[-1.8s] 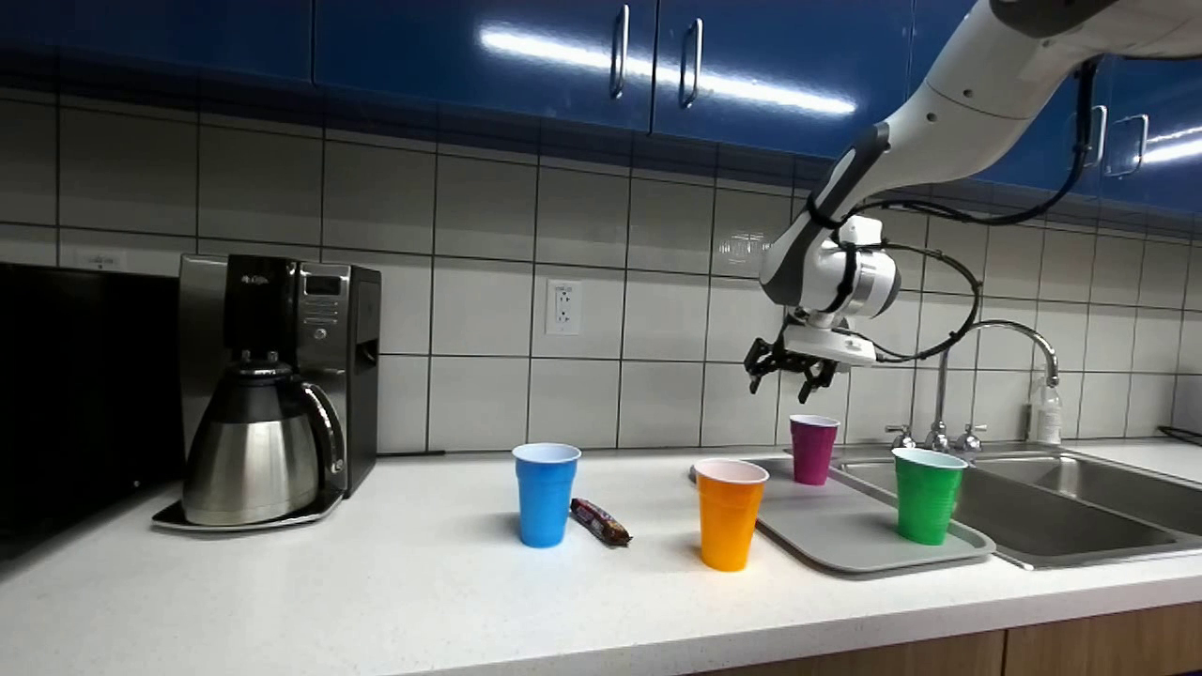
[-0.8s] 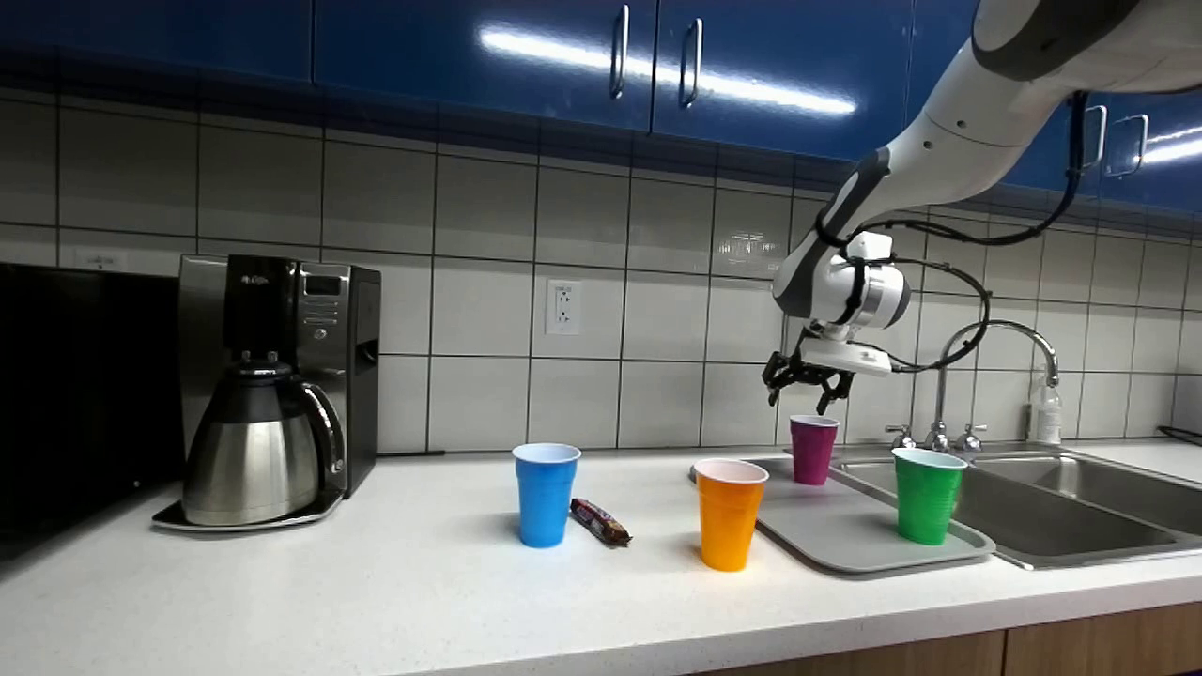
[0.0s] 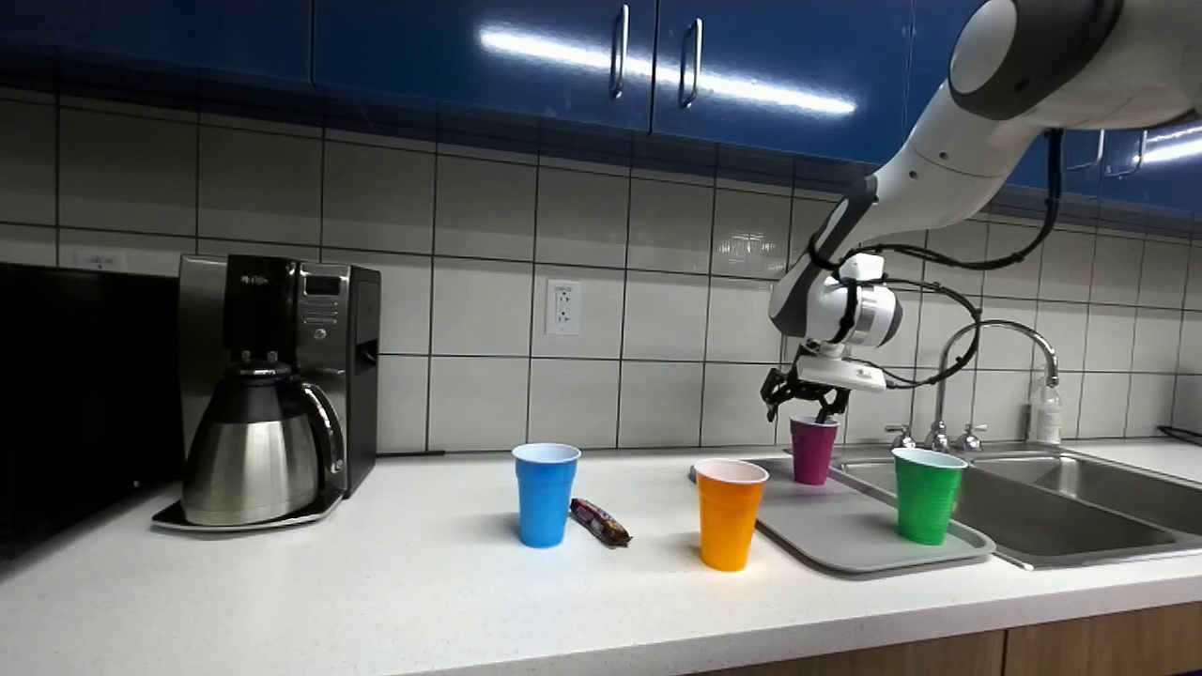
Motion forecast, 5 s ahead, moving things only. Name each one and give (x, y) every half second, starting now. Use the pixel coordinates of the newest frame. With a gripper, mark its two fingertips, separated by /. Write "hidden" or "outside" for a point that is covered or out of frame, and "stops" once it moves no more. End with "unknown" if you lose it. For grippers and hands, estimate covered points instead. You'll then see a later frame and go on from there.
purple plastic cup: (813, 449) (813, 449) (813, 449) (810, 449) (809, 443) (800, 433) (781, 427) (757, 424) (735, 420) (715, 418) (693, 421)
gripper: (816, 426)/(772, 421) (809, 429)/(772, 425) (795, 430)/(783, 429) (795, 423)/(793, 423) (796, 418)/(793, 418) (789, 409)/(787, 409) (769, 403)/(767, 403) (745, 401)/(742, 401) (724, 395)/(722, 395) (704, 392)/(701, 392) (681, 397)/(678, 397)

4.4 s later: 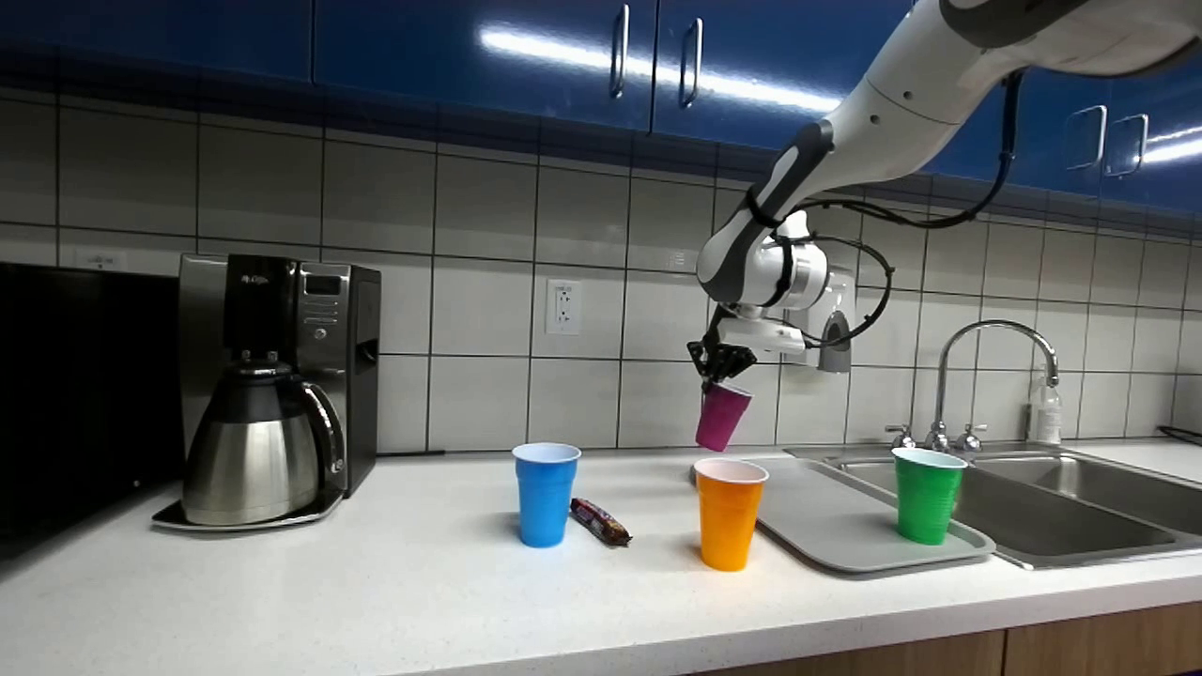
purple plastic cup: (719, 417) (698, 421) (676, 424) (658, 429) (644, 436) (638, 445) (635, 455) (633, 461) stops
gripper: (708, 391)/(706, 391) (685, 396)/(683, 396) (664, 399)/(662, 399) (644, 402)/(642, 402) (630, 408)/(627, 408) (622, 417)/(619, 417) (619, 428)/(617, 428) (617, 433)/(615, 433) (624, 434)/(608, 436) (636, 427)/(597, 433) (637, 417)/(593, 423)

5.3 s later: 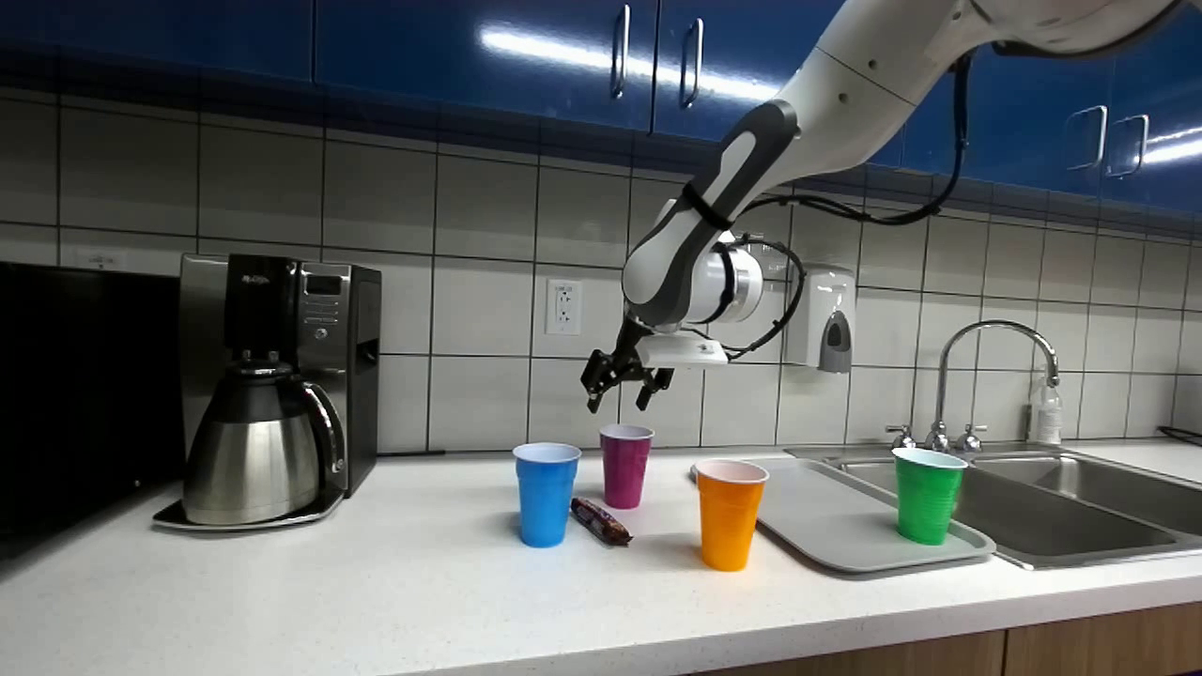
gripper: (637, 406)/(594, 411) (650, 397)/(607, 400) (667, 385)/(623, 387) (685, 386)/(641, 388) (703, 391)/(658, 392) (724, 393)/(679, 395) (747, 388)/(701, 389) (769, 386)/(723, 386) (790, 390)/(743, 391) (811, 392)/(763, 393) (834, 394)/(784, 394)

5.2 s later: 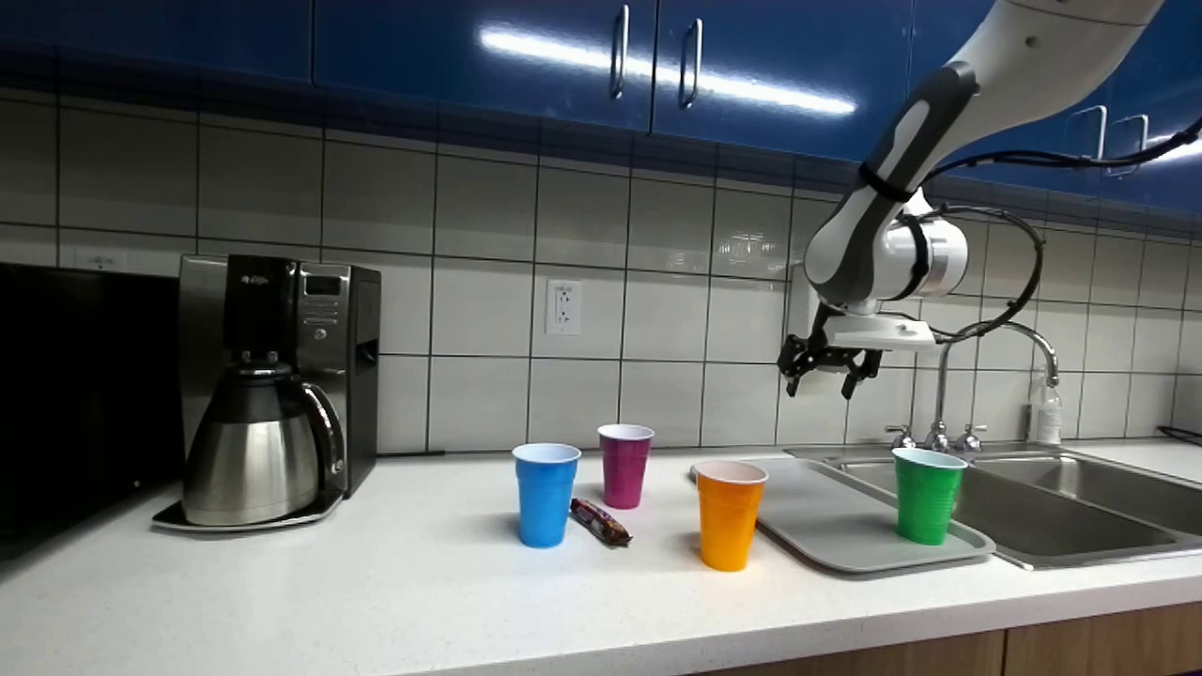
gripper: (843, 394)/(793, 395) (859, 395)/(808, 395) (867, 395)/(815, 395) (875, 400)/(822, 400) (883, 407)/(828, 407) (893, 409)/(836, 408) (902, 414)/(844, 413) (915, 424)/(855, 423) (919, 433)/(859, 432) (918, 442)/(858, 442) (922, 454)/(861, 455)

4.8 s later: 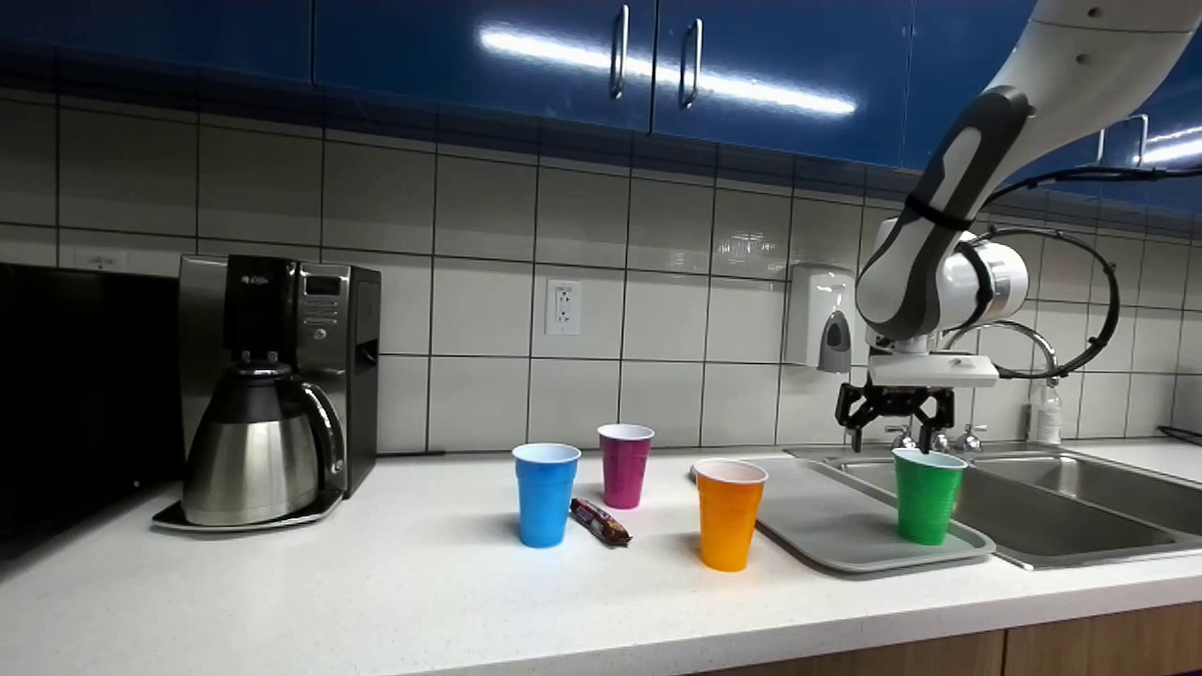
green plastic cup: (926, 494) (926, 494) (926, 494) (926, 495) (925, 494) (918, 487) (901, 472) (875, 462) (848, 460) (825, 459) (804, 450)
gripper: (920, 449)/(859, 450) (925, 459)/(864, 460) (924, 466)/(870, 466) (905, 472)/(887, 472) (897, 471)/(894, 471) (892, 463)/(889, 463) (875, 450)/(873, 450) (852, 440)/(849, 440) (826, 440)/(823, 440) (805, 439)/(803, 439) (784, 430)/(782, 430)

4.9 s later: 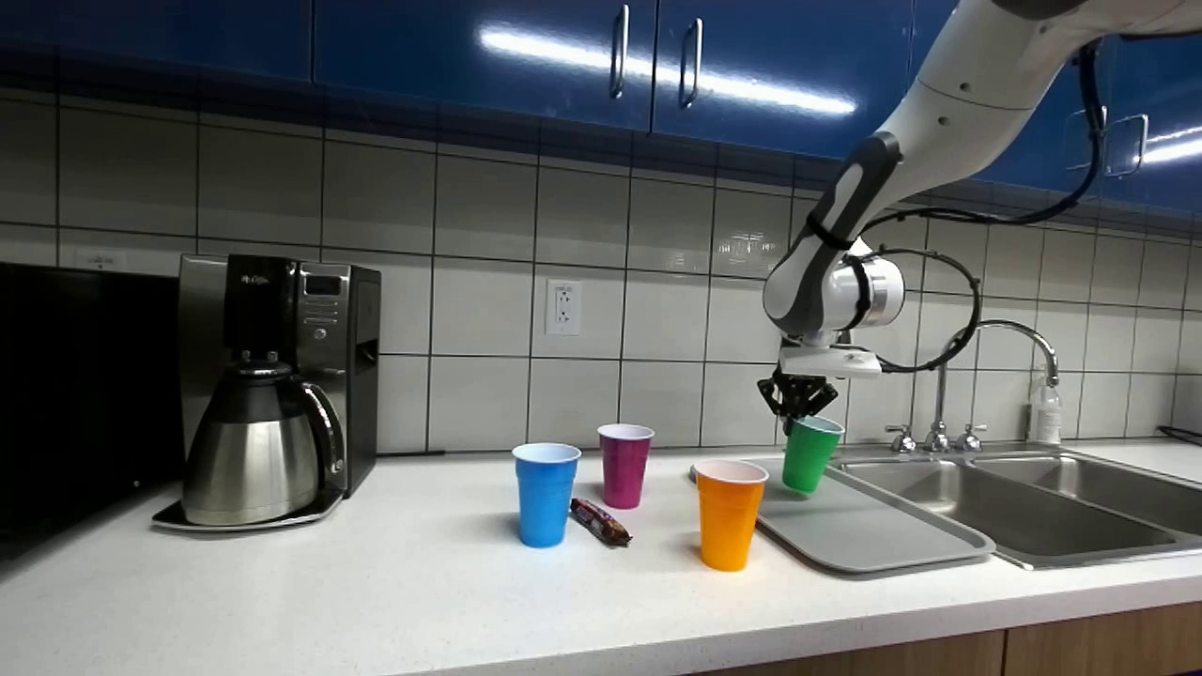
green plastic cup: (809, 453) (789, 444) (766, 432) (746, 426) (723, 424) (710, 427) (697, 430) (685, 432) (682, 439) (678, 448) (678, 454)
gripper: (790, 433)/(787, 433) (769, 424)/(767, 424) (749, 414)/(747, 414) (730, 408)/(727, 408) (707, 407)/(705, 407) (690, 411)/(688, 411) (679, 411)/(677, 411) (671, 412)/(669, 412) (668, 418)/(666, 418) (664, 426)/(661, 426) (663, 432)/(661, 432)

